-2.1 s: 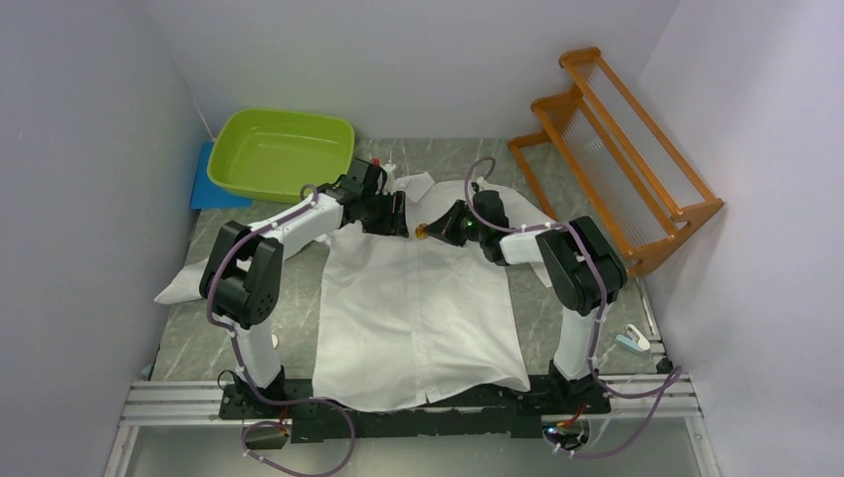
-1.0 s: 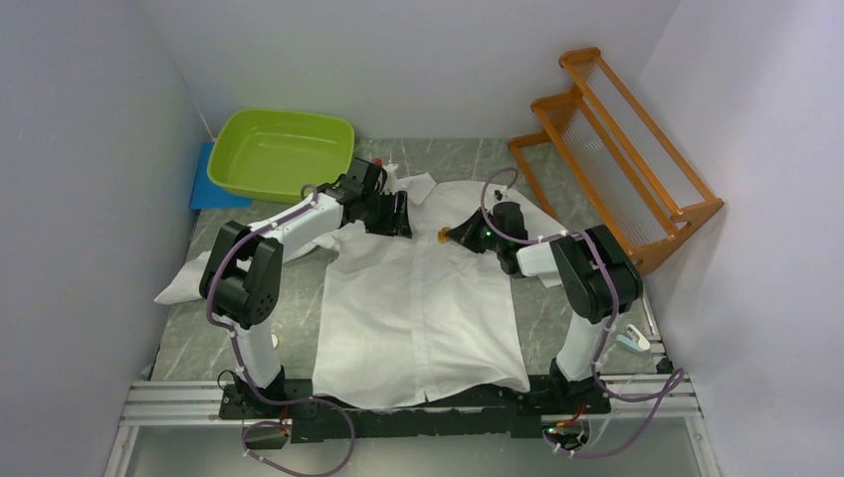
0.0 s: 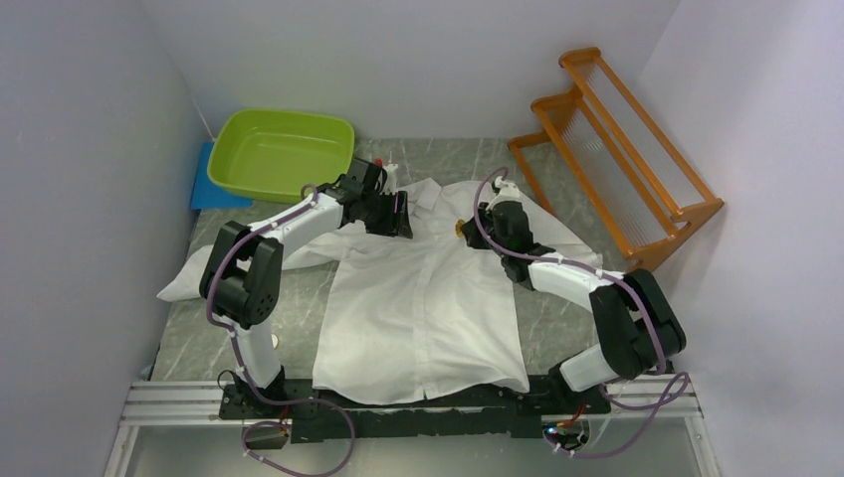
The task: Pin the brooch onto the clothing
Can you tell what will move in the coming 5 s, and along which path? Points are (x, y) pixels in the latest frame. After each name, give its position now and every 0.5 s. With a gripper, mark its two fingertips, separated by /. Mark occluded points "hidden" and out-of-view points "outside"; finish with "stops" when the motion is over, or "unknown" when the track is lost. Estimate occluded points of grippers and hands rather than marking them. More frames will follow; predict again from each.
robot's left gripper: (396, 235)/(412, 236) (396, 234)/(412, 235) (404, 223)/(419, 228) (415, 229)/(424, 245) (447, 224)/(456, 246) (465, 225)/(472, 246) (472, 233)/(477, 248) (479, 236)/(479, 236) (472, 232)/(472, 232) (459, 229)/(459, 229) (446, 232)/(446, 232)
robot's right gripper: (463, 227)/(464, 227) (463, 223)/(464, 223) (477, 220)/(478, 221) (484, 228)/(485, 228) (485, 231)/(486, 232) (484, 231)/(484, 232) (484, 231)/(485, 231) (483, 228)/(484, 229) (471, 211)/(500, 225) (474, 228)/(504, 217) (463, 250)/(480, 231)

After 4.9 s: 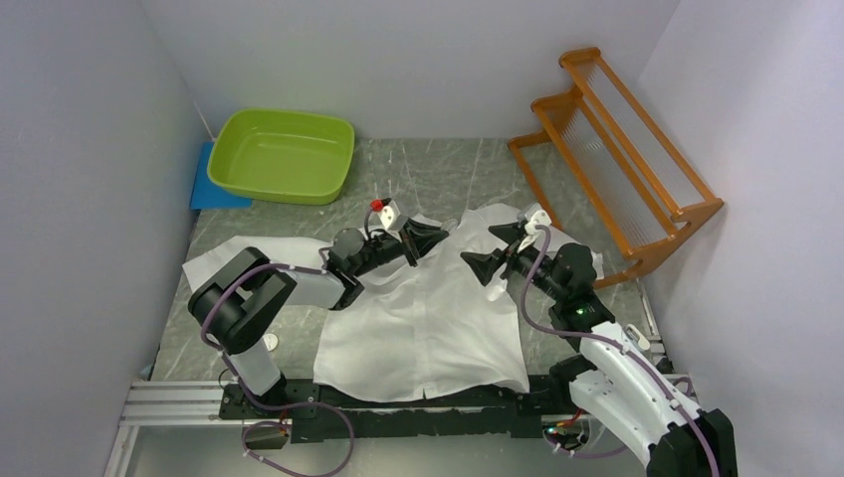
gold round brooch: (450, 227) (448, 232) (448, 236) (448, 238) (442, 236) (433, 233) (431, 239) (431, 246) stops
robot's left gripper: (448, 232)/(448, 232) (446, 237)/(446, 237) (445, 241)/(445, 241) (446, 244)/(446, 244) (446, 244)/(446, 245) (425, 217)/(433, 244) (417, 234)/(421, 252) (425, 244)/(425, 257) (431, 245)/(431, 253) (432, 251)/(432, 251) (432, 255)/(432, 255)
robot's right gripper: (462, 252)/(489, 228) (463, 242)/(478, 221) (458, 242)/(463, 223) (454, 236)/(455, 223) (450, 233)/(450, 232) (448, 233)/(448, 232) (437, 245)/(437, 244) (436, 250)/(437, 249) (433, 251)/(433, 250) (432, 249)/(432, 248) (438, 247)/(455, 215)

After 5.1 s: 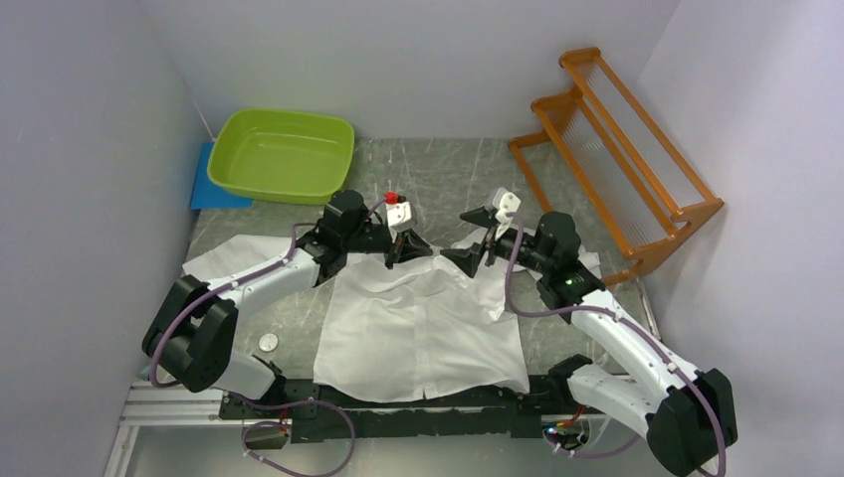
robot's right gripper: (441, 250)/(459, 216) (440, 266)/(455, 231) (437, 262)/(449, 234) (434, 254)/(441, 232) (432, 254)/(441, 229) (437, 259)/(449, 225) (433, 248)/(439, 226) (431, 251)/(436, 231) (434, 248)/(436, 239) stops

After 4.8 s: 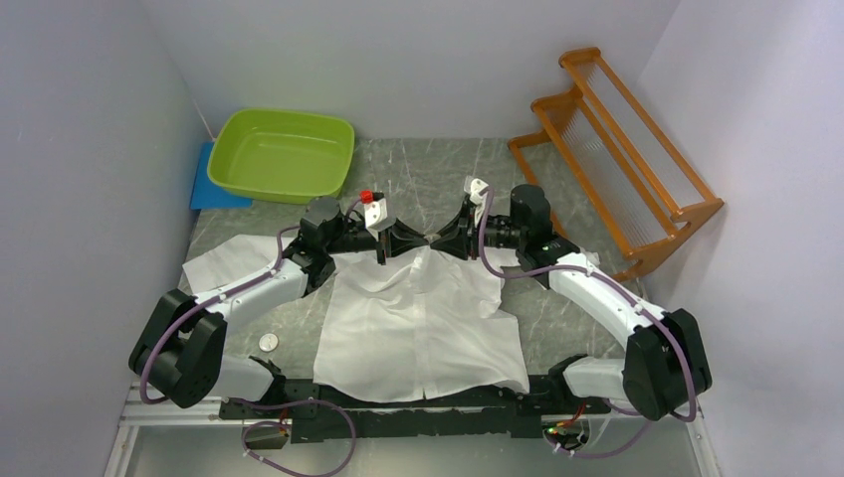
robot's right gripper: (430, 244)/(432, 237) (427, 242)/(429, 238) (428, 252)/(437, 234) (440, 260)/(448, 237) (433, 256)/(437, 241) (430, 251)/(432, 244) (428, 245)/(428, 242) (429, 241)/(429, 240) (431, 257)/(446, 219) (435, 244)/(458, 213) (442, 245)/(468, 222)

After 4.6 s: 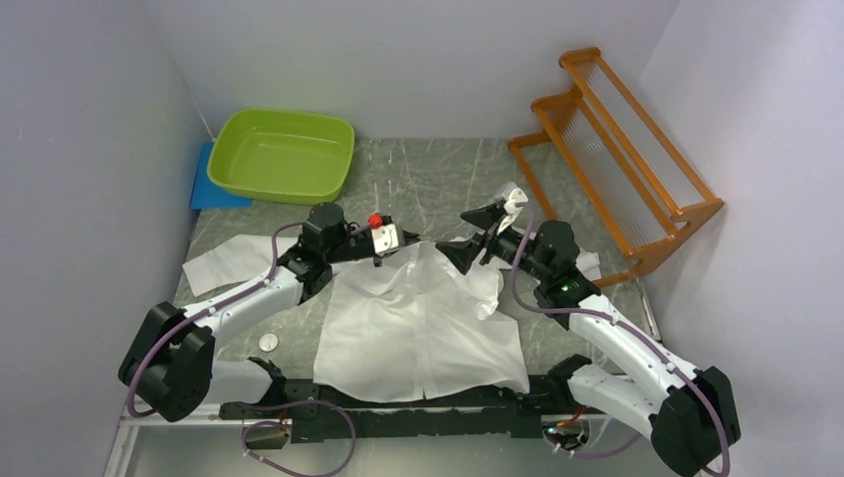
white button-up shirt: (410, 310) (410, 309) (410, 309) (410, 308) (410, 308) (410, 308) (410, 308) (410, 308) (410, 307) (412, 300) (414, 288)
robot's left gripper: (420, 239)/(420, 239) (421, 238)/(421, 238) (428, 242)/(429, 255) (413, 220)/(421, 254) (363, 240)/(393, 269) (340, 282)/(375, 287) (359, 215)/(391, 214) (382, 225)/(409, 225) (387, 246)/(402, 246) (390, 223)/(390, 223) (378, 189)/(378, 189)
robot's right gripper: (437, 243)/(460, 215) (443, 250)/(468, 229) (449, 257)/(476, 239) (449, 264)/(477, 248) (452, 271)/(480, 261) (462, 267)/(492, 261) (465, 211)/(491, 212) (451, 239)/(472, 245) (451, 248)/(458, 251) (448, 211)/(449, 211) (449, 188)/(450, 188)

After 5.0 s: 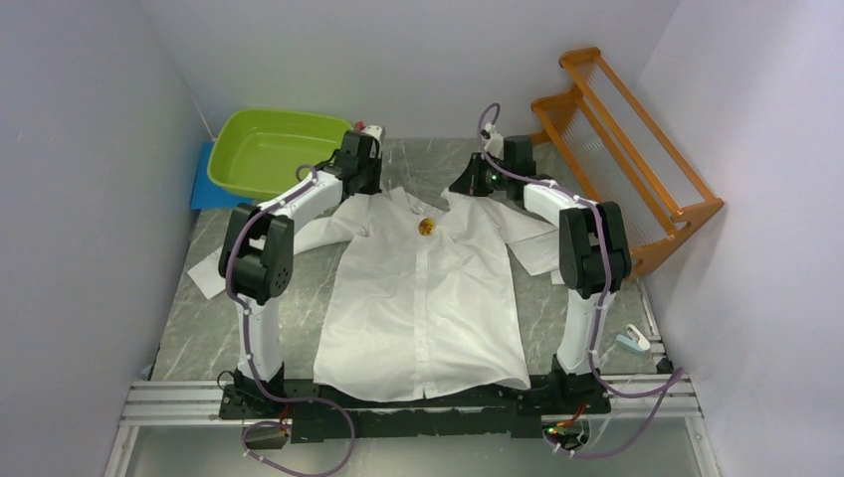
robot's left gripper: (377, 186)/(377, 186) (362, 170)/(366, 171) (342, 180)/(374, 181) (349, 278)/(368, 276) (339, 314)/(347, 310) (321, 325)/(322, 325) (317, 303)/(334, 296) (329, 314)/(351, 307) (332, 320)/(354, 312) (328, 322)/(350, 314) (324, 324)/(347, 315)
robot's right gripper: (450, 188)/(451, 188) (465, 164)/(467, 164) (478, 171)/(498, 175) (475, 246)/(493, 249) (488, 282)/(504, 294) (510, 288)/(524, 303) (478, 200)/(498, 206) (426, 181)/(437, 181) (418, 202)/(434, 201) (422, 185)/(432, 185) (437, 163)/(449, 168)

